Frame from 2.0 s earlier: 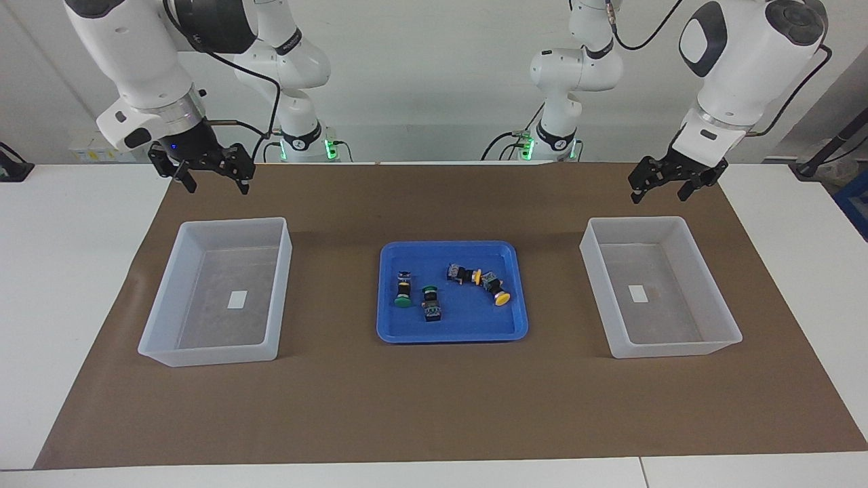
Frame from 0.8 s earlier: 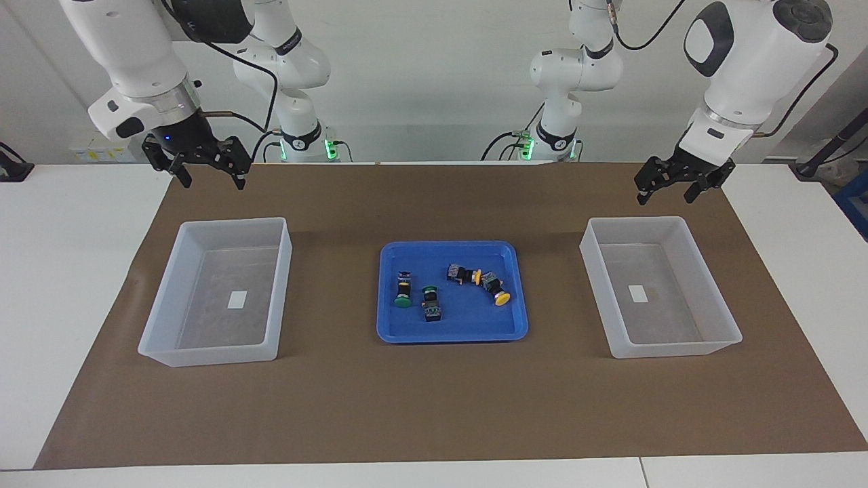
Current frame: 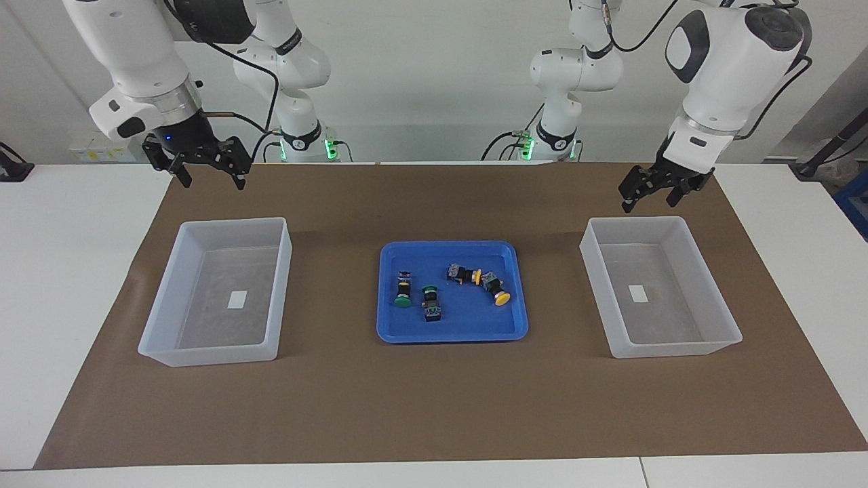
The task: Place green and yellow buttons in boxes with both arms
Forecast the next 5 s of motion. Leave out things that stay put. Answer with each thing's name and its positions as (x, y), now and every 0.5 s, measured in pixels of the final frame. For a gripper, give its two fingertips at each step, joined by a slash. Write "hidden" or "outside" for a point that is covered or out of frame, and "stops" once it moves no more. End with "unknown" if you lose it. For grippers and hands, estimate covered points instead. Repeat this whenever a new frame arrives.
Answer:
green push button: (403, 289) (403, 289) (403, 289) (403, 289) (403, 289) (403, 289) (403, 289) (403, 289) (403, 289) (404, 289) (343, 274)
robot's left gripper: (628, 209)/(669, 203) (562, 224)/(596, 211) (521, 231)/(547, 209) (509, 242)/(528, 216) (494, 260)/(510, 232) (477, 283)/(490, 254) (472, 291)/(485, 263) (468, 298)/(480, 270) (468, 298)/(479, 272) (469, 296)/(477, 278) (470, 295)/(475, 282)
robot's right gripper: (189, 183)/(239, 186) (189, 183)/(238, 186) (189, 187)/(239, 189) (199, 200)/(249, 201) (269, 232)/(315, 235) (342, 258)/(385, 259) (373, 273)/(412, 273) (383, 277)/(419, 275) (395, 280)/(413, 279) (398, 280)/(411, 280) (355, 261)/(369, 262)

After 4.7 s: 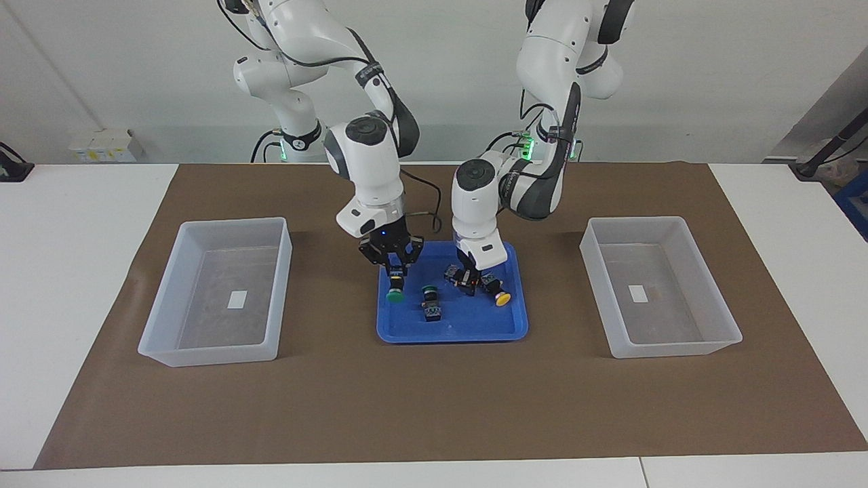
green push button: (396, 282) (298, 267) (245, 271) (226, 282) stops
yellow push button: (461, 277) (461, 277) (467, 280) (508, 266) (556, 250) (604, 240) (634, 250) (644, 258) (648, 290) (652, 328) (655, 329)
robot's left gripper: (470, 295)/(475, 281) (470, 295)/(475, 282) (475, 296)/(480, 283) (523, 287)/(528, 272) (567, 271)/(576, 257) (612, 266)/(624, 255) (641, 268)/(657, 262) (636, 278)/(652, 275) (641, 273)/(658, 271) (638, 273)/(662, 270) (629, 275)/(651, 271)
robot's right gripper: (391, 274)/(404, 274) (302, 249)/(316, 250) (235, 256)/(249, 257) (217, 270)/(230, 270) (219, 276)/(233, 277) (201, 272)/(238, 274) (218, 264)/(260, 263) (278, 274)/(323, 272) (358, 290)/(401, 286) (403, 297)/(442, 292) (408, 305)/(446, 300)

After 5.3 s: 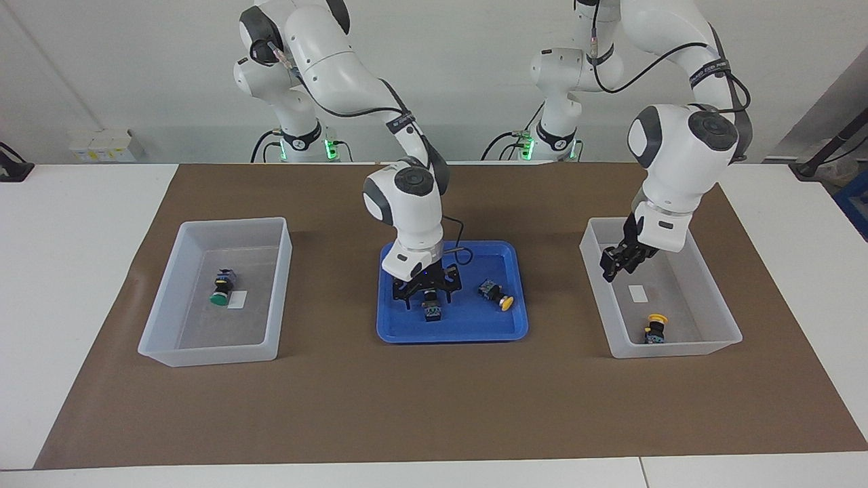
green push button: (431, 304) (430, 305) (407, 299) (327, 289) (248, 281) (241, 287) (248, 291) stops
yellow push button: (496, 294) (496, 294) (496, 294) (496, 294) (496, 294) (496, 294) (499, 294) (518, 296) (565, 297) (615, 282) (640, 278)
robot's left gripper: (610, 279)/(629, 271) (582, 289)/(597, 277) (544, 301)/(556, 287) (504, 303)/(516, 288) (488, 302)/(498, 286) (481, 298)/(492, 283) (481, 296)/(489, 285) (494, 298)/(501, 286) (548, 295)/(557, 282) (595, 270)/(609, 261) (623, 265)/(639, 260)
robot's right gripper: (409, 307)/(446, 302) (421, 307)/(438, 306) (397, 299)/(414, 299) (312, 283)/(331, 284) (240, 279)/(258, 280) (233, 286)/(250, 286) (236, 292)/(260, 291) (215, 282)/(258, 282) (213, 242)/(259, 247) (185, 196)/(233, 203) (187, 193)/(235, 198)

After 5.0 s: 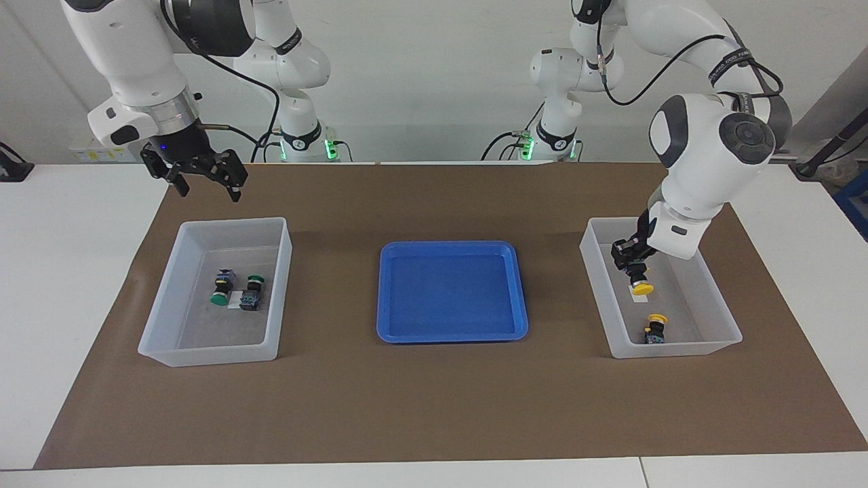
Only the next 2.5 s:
yellow push button: (639, 278) (649, 277) (645, 283) (627, 290) stops
robot's left gripper: (621, 265)/(637, 260) (637, 263)/(654, 261) (643, 263)/(668, 262) (651, 261)/(687, 259) (656, 245)/(699, 244) (650, 198)/(696, 198)

